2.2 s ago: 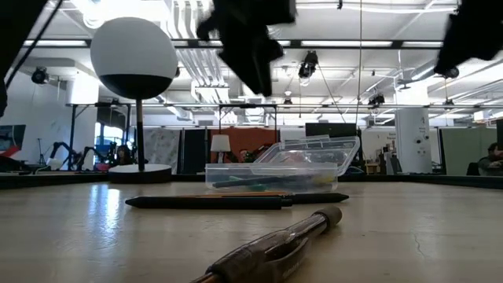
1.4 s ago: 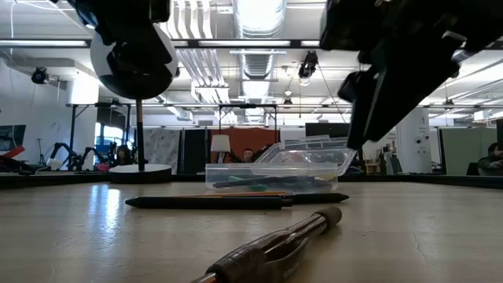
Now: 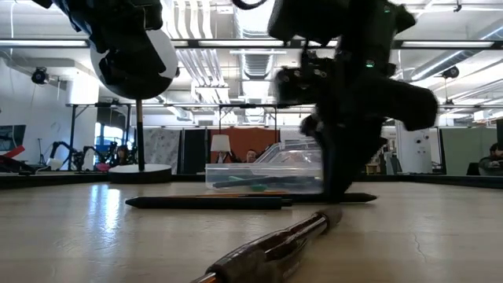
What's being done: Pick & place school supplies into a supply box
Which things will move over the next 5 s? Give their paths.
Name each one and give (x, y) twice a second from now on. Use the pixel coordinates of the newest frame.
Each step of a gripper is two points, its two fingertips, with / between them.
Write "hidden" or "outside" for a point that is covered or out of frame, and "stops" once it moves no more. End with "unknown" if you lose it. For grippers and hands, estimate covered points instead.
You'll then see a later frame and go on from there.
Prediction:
slim black pen: (313, 198) (293, 161) (271, 183) (266, 185) stops
dark pen: hidden hidden hidden hidden hidden hidden hidden (202, 122) (275, 145) (273, 176) (272, 177)
robot's left gripper: (163, 85)/(164, 73) (161, 91)/(162, 79) (137, 85)/(132, 70) outside outside outside outside (229, 99)/(229, 99) (290, 134)/(290, 134) (280, 134)/(271, 135) (231, 82)/(225, 75)
robot's right gripper: (331, 202)/(330, 202) (294, 110)/(295, 110) (285, 118)/(293, 125) (312, 109)/(313, 116) (311, 112)/(314, 117) (311, 112)/(314, 117) (317, 83)/(320, 91) (351, 37)/(360, 44) (397, 47)/(404, 54) (416, 45)/(421, 53) (389, 58)/(384, 74)

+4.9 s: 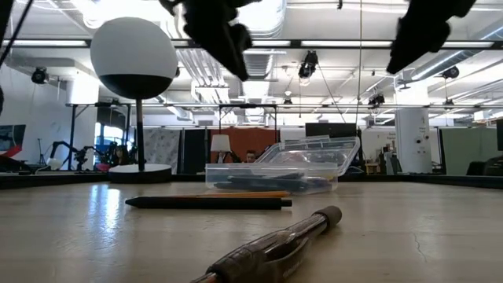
translucent pen with grip: (263, 249) (261, 249) (260, 248) (258, 248) (269, 220) (280, 193) (286, 178) stops
orange pencil: (229, 195) (229, 195) (229, 195) (229, 195) (229, 195) (229, 195) (229, 195) (229, 195) (229, 195) (207, 184) (229, 140)
robot's left gripper: (246, 81)/(238, 76) (158, 92)/(150, 81) (111, 99)/(97, 88) (104, 94)/(88, 81) (106, 95)/(90, 83) (110, 93)/(94, 81) (122, 92)/(109, 80) (205, 163)/(204, 161) (213, 216)/(214, 220) (202, 185)/(202, 185) (246, 115)/(246, 115)
robot's right gripper: (394, 59)/(390, 72) (376, 66)/(348, 79) (356, 161)/(304, 164) (338, 250)/(305, 238) (359, 168)/(357, 168) (289, 118)/(292, 119) (294, 133)/(304, 136) (363, 99)/(376, 100) (362, 93)/(378, 95) (365, 91)/(380, 93) (364, 86)/(380, 86)

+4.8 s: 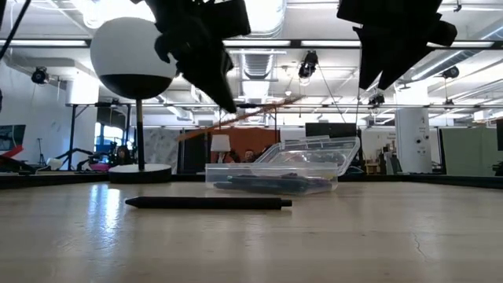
orange pencil: (239, 118) (213, 174) (203, 196) (202, 196) (207, 195) (229, 194) stops
robot's left gripper: (233, 115)/(233, 115) (236, 126)/(236, 126) (160, 149)/(158, 149) (191, 174)/(179, 178) (187, 203)/(182, 205) (195, 198)/(194, 198) (190, 197)/(189, 197) (192, 195)/(191, 195) (194, 195)/(189, 196) stops
robot's right gripper: (364, 88)/(380, 89) (374, 79)/(390, 82) (354, 88)/(371, 95) (313, 115)/(336, 127) (305, 106)/(335, 123) (298, 121)/(330, 137) (314, 170)/(317, 171) (304, 189)/(307, 190) (294, 179)/(296, 180) (295, 184)/(298, 185) (293, 188)/(296, 189)

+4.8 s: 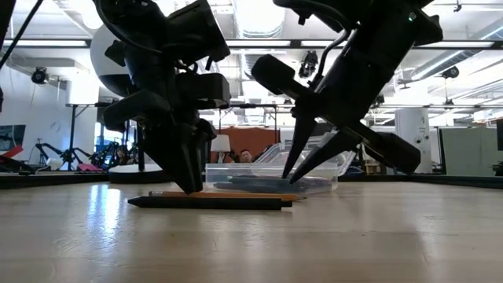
orange pencil: (228, 196) (225, 196) (223, 196) (221, 196) (221, 196) (219, 196) (219, 196) (219, 193) (220, 182) (225, 181) (240, 172)
robot's left gripper: (196, 193)/(190, 194) (196, 193)/(191, 194) (186, 193)/(180, 194) (167, 196)/(159, 197) (165, 197)/(157, 198) (166, 197)/(158, 198) (166, 197)/(159, 198) (166, 197)/(158, 198) (169, 192)/(162, 193) (168, 190)/(167, 190) (219, 119)/(218, 120)
robot's right gripper: (285, 179)/(288, 181) (287, 193)/(290, 195) (292, 199)/(295, 201) (286, 178)/(288, 180) (287, 183)/(290, 185) (279, 190)/(281, 192) (285, 187)/(288, 188) (286, 192)/(288, 194) (286, 194)/(289, 196) (287, 173)/(290, 175) (356, 69)/(358, 70)

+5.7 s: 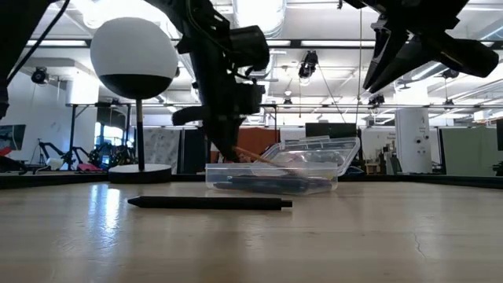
orange pencil: (262, 160) (264, 167) (267, 175) stops
black click pen: (210, 203) (210, 203) (210, 203) (210, 203) (226, 201) (264, 152) (281, 166) (283, 173) (283, 173) (278, 173) (277, 173)
robot's left gripper: (230, 160)/(230, 160) (232, 143)/(225, 145) (163, 110)/(147, 106) (67, 114)/(46, 105) (63, 88)/(44, 77) (81, 112)/(66, 107) (91, 106)/(77, 102) (144, 126)/(142, 117) (203, 183)/(214, 178) (236, 188)/(247, 186) (230, 191)/(239, 191)
robot's right gripper: (366, 90)/(368, 91) (370, 94)/(372, 95) (334, 89)/(331, 93) (250, 171)/(247, 169) (253, 231)/(253, 229) (274, 101)/(274, 101) (295, 115)/(303, 117) (361, 101)/(373, 101) (339, 148)/(348, 152) (305, 130)/(311, 136) (297, 116)/(303, 122)

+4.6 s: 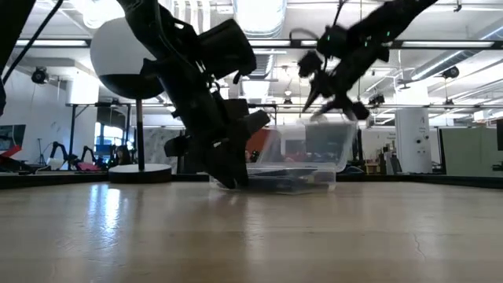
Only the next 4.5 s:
black click pen: (277, 173) (277, 173) (271, 173) (264, 174) (266, 174) (268, 174) (272, 175) stops
clear plastic supply box with hinged lid: (283, 159) (284, 167) (281, 164) (271, 155) (268, 168) (268, 173) (272, 173) stops
robot's left gripper: (234, 188)/(244, 186) (229, 191)/(239, 191) (227, 193)/(237, 193) (225, 192)/(234, 193) (212, 174)/(221, 175) (212, 183)/(221, 180) (175, 165)/(183, 160) (160, 28)/(162, 11) (156, 17)/(154, 3) (141, 43)/(137, 29)
robot's right gripper: (302, 117)/(308, 123) (308, 106)/(314, 110) (329, 165)/(337, 168) (302, 120)/(308, 125) (278, 146)/(287, 152) (267, 158)/(275, 164) (269, 109)/(275, 115) outside/(305, 4) outside outside

